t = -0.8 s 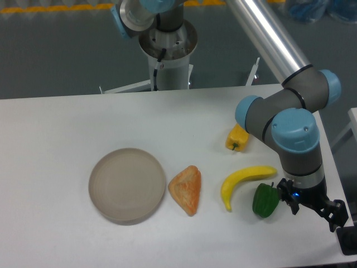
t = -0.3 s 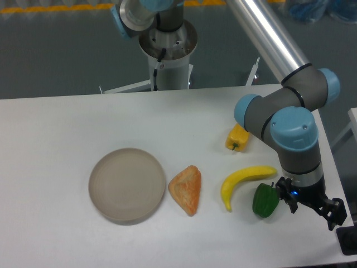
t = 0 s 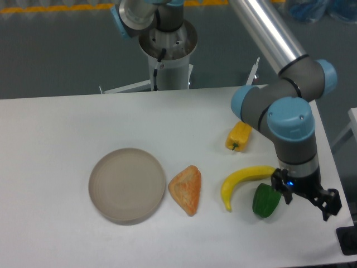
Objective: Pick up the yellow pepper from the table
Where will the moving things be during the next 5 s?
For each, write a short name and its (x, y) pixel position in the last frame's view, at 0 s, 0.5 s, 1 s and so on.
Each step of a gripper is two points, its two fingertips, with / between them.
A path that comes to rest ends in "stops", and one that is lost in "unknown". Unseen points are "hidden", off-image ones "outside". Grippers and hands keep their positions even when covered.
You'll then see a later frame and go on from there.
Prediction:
yellow bell pepper: (239, 136) (239, 136) (239, 136) (239, 136) (239, 136) (239, 136) (239, 136) (242, 137) (247, 139) (263, 144) (270, 164)
gripper: (330, 222)/(294, 206) (302, 162)/(269, 147) (278, 127)/(249, 114) (266, 131)/(238, 121) (259, 133)/(233, 121) (255, 134)/(231, 121) (254, 136)/(230, 123) (249, 138)/(233, 129) (251, 138)/(238, 132) (276, 142)/(263, 137) (281, 164)/(267, 157)

